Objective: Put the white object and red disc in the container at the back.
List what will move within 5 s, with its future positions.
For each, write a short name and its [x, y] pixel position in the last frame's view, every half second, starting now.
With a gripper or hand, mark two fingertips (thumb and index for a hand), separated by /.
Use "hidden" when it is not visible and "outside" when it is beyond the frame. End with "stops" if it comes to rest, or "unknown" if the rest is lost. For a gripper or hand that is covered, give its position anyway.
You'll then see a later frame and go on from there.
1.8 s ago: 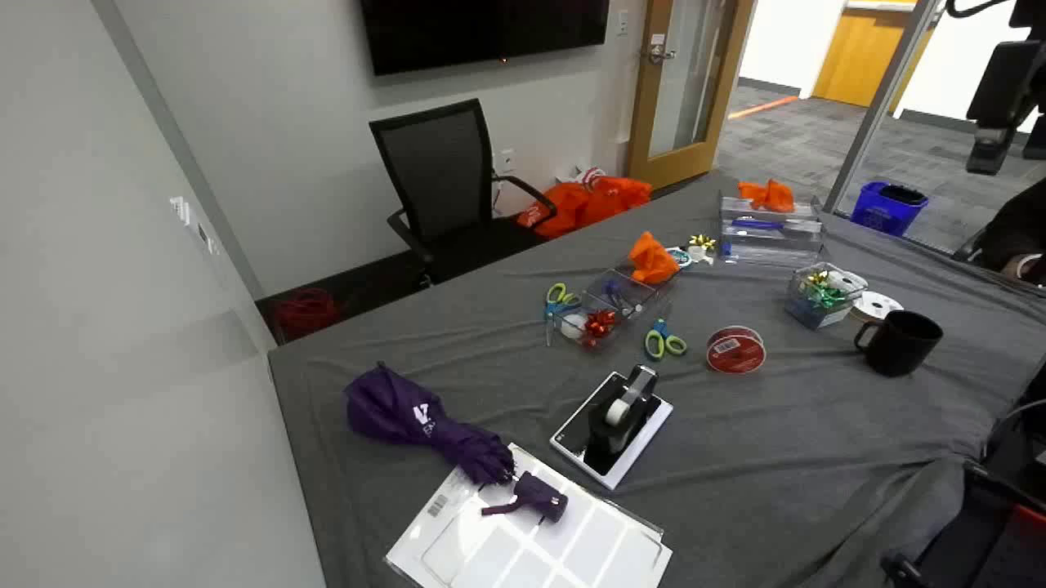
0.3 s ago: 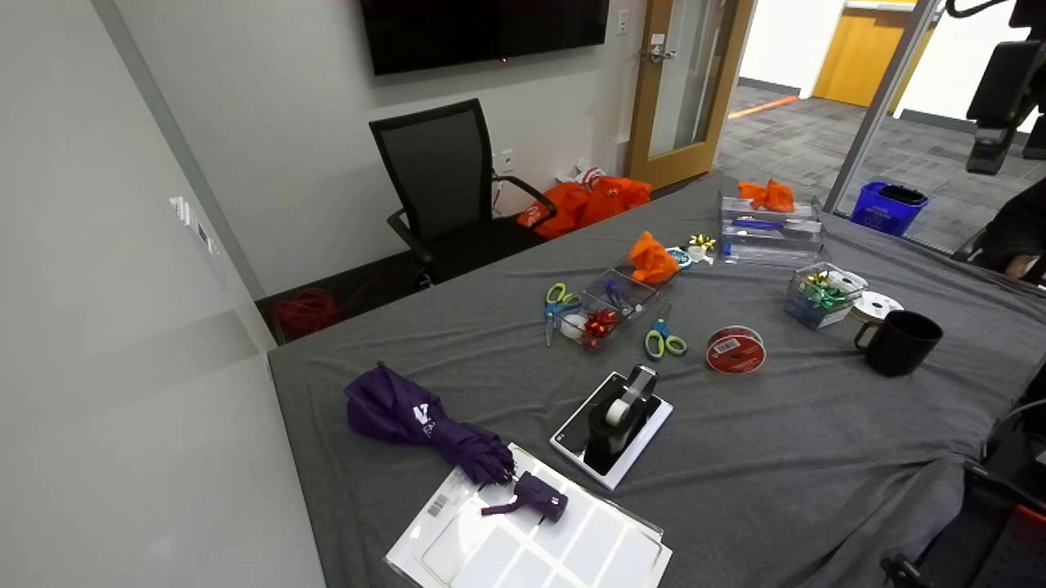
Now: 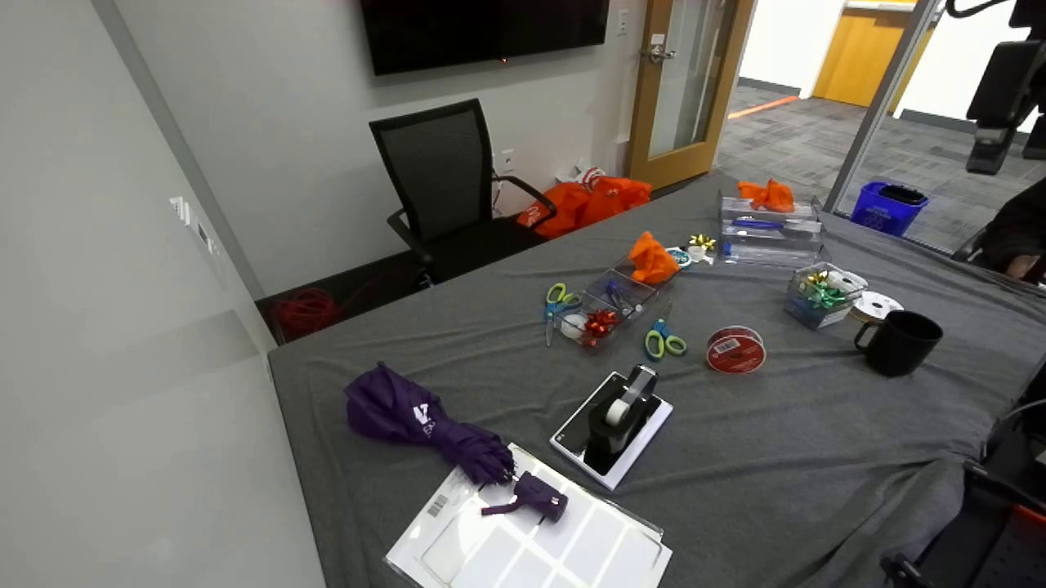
human hand: [1020, 263]/[1022, 276] [1022, 263]/[1023, 276] [1022, 263]/[1023, 276] outside outside [1040, 209]/[1043, 220] [1027, 217]/[1038, 232] outside outside outside [1033, 216]/[1042, 229]
gripper: [1034, 158]/[984, 172] [1034, 158]/[984, 172] [1034, 158]/[984, 172] [1034, 158]/[984, 172] [1034, 158]/[984, 171] [972, 147]/[911, 148] [883, 154]/[819, 145] [839, 172]/[778, 158] [836, 171]/[775, 157] [807, 178]/[754, 166] [779, 189]/[732, 182]

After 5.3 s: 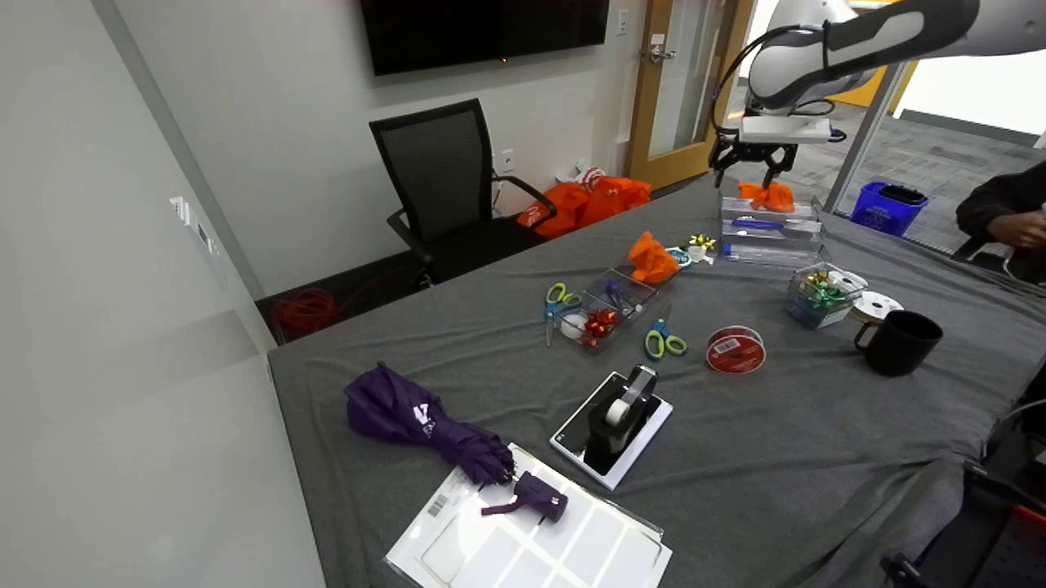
human hand: [1030, 217]/[1041, 230] outside [1030, 149]/[1041, 157] [1022, 172]/[1031, 181] outside outside outside outside outside outside outside
gripper: [763, 188]/[719, 186] [760, 189]/[717, 187] [747, 209]/[706, 207] [734, 246]/[698, 241] [739, 252]/[704, 248] [736, 259]/[701, 255] [734, 263]/[699, 259] [740, 258]/[704, 255] [733, 258]/[709, 256] [727, 261]/[711, 259] [726, 264]/[709, 262]

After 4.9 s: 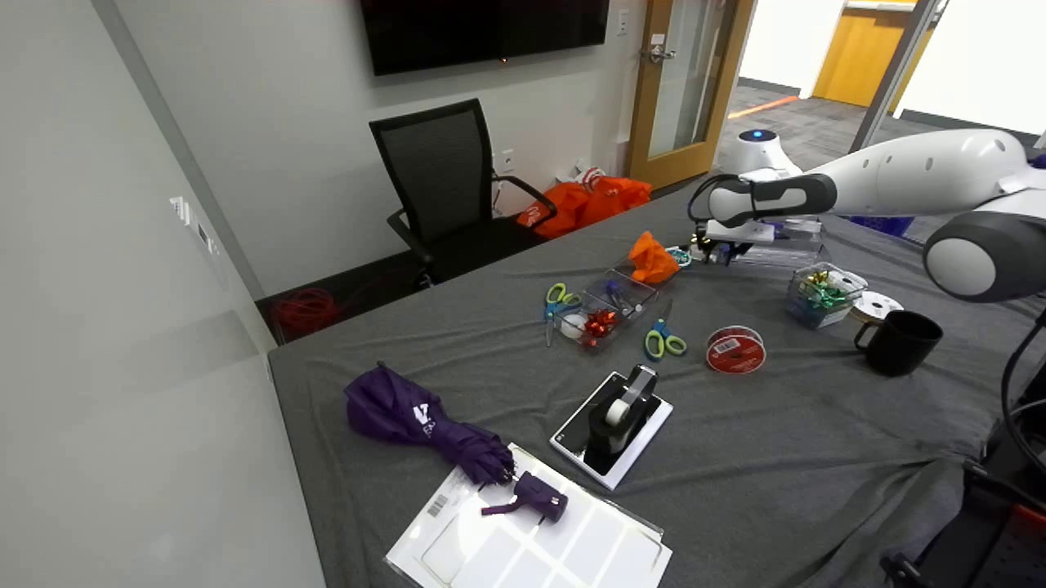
small white tape dispenser: [699, 255] [699, 250] [695, 238] [691, 226] [686, 224] [688, 220] [693, 214] [676, 234] [663, 254] [653, 272] [657, 276]
gripper: [727, 264]/[708, 262] [718, 261]/[713, 260] [715, 251]/[710, 250] [712, 235]/[707, 235] [705, 232]/[700, 232] [712, 217]/[709, 218] [711, 218]/[709, 219] [691, 234]/[689, 236] [678, 249]/[677, 251] [665, 270]/[665, 272] [671, 266]/[671, 269]

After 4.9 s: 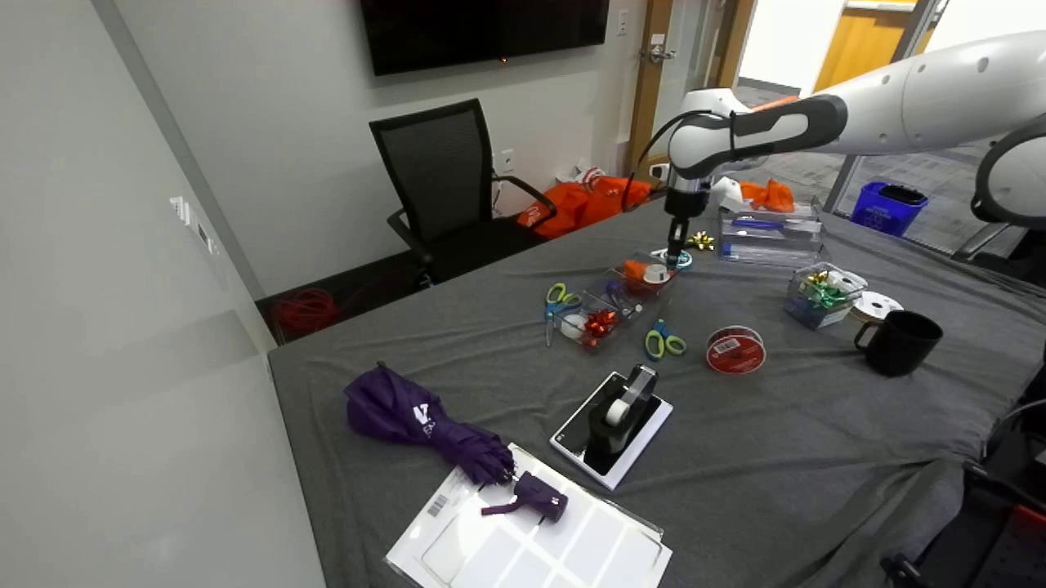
small white tape dispenser: [659, 274] [648, 283] [638, 291] [632, 290] [625, 288] [620, 283] stops
human hand: outside outside [992, 145]/[1003, 153] [975, 154]/[986, 162] [961, 162]/[971, 170] outside outside outside [1036, 127]/[1043, 137] outside outside
gripper: [671, 267]/[671, 269] [658, 282]/[658, 284] [655, 289]/[654, 290] [657, 289]/[655, 290] [650, 289]/[643, 291] [665, 282]/[652, 288] [715, 258]/[716, 275] [749, 251]/[763, 272] [754, 253]/[770, 275] [745, 255]/[765, 277] [743, 267]/[769, 288]

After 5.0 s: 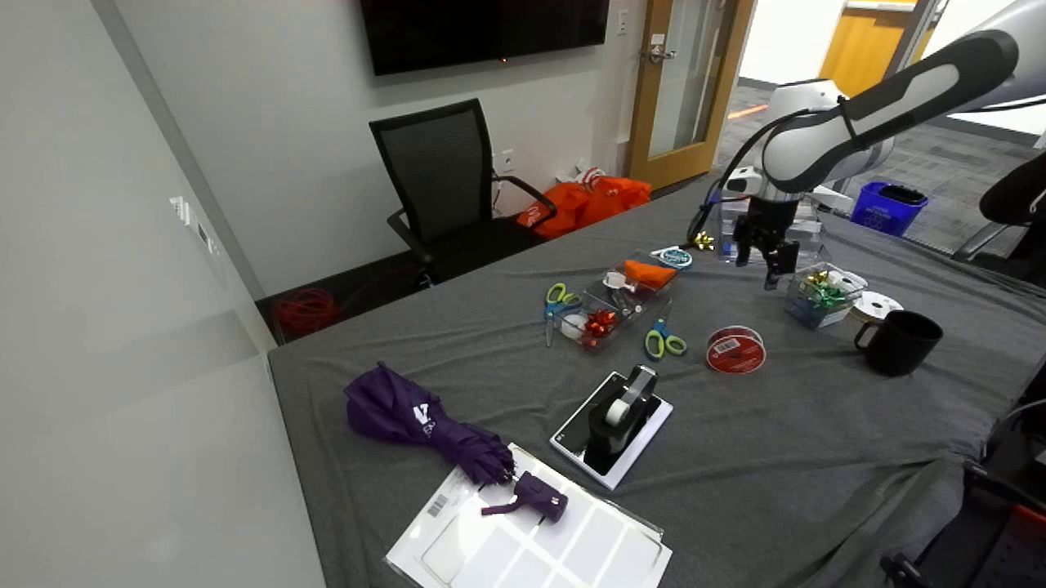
red ribbon spool: [735, 350] [735, 350] [735, 350] [736, 349] [735, 340] [719, 307] [676, 287] [667, 283] [624, 269] [601, 289] [591, 300]
human hand: outside outside outside outside [1031, 151]/[1038, 159] [999, 134]/[1009, 142] [1033, 113]/[1043, 121] [1038, 123]/[1044, 132] [1018, 142]/[1033, 145] [1004, 157]/[1019, 159] [1018, 153]/[1032, 156]
gripper: [743, 267]/[769, 288] [747, 296]/[775, 318] [728, 323]/[752, 350] [733, 333]/[746, 354] [743, 330]/[748, 340] [727, 296]/[730, 305] [687, 274]/[687, 281] [680, 271]/[681, 279] [633, 258]/[635, 268] [608, 278]/[609, 289] [592, 291]/[594, 303]

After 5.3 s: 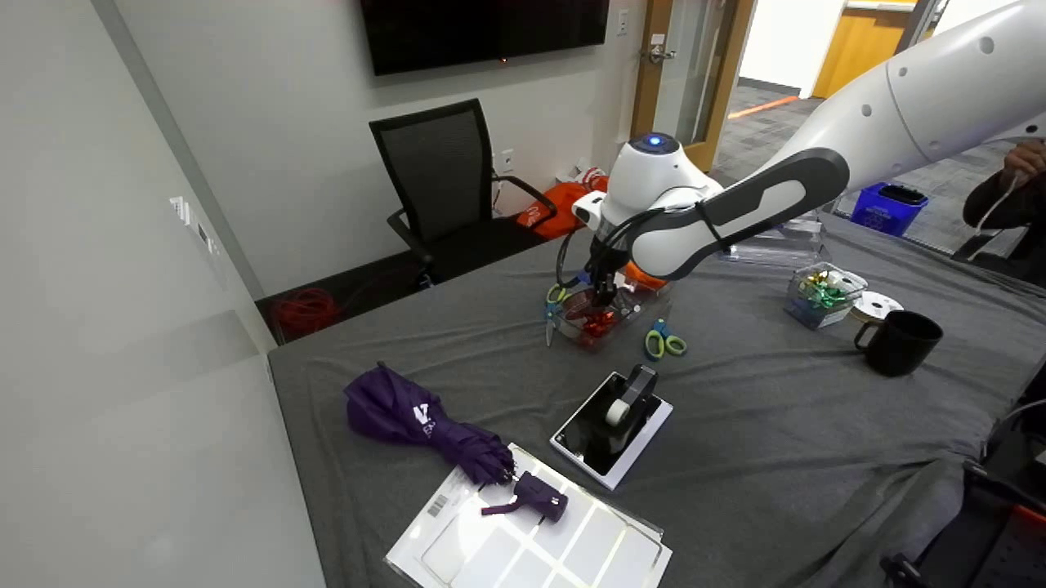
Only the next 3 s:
human hand: [1026, 150]/[1040, 154] [1036, 140]/[1043, 148] [1036, 126]/[1043, 136] [1036, 122]/[1043, 132] [1036, 119]/[1043, 129] outside outside
gripper: [592, 286]/[594, 308] [605, 259]/[610, 292] [631, 247]/[638, 278] [662, 238]/[671, 266] [672, 219]/[684, 247] [671, 220]/[683, 247] [696, 198]/[711, 222]

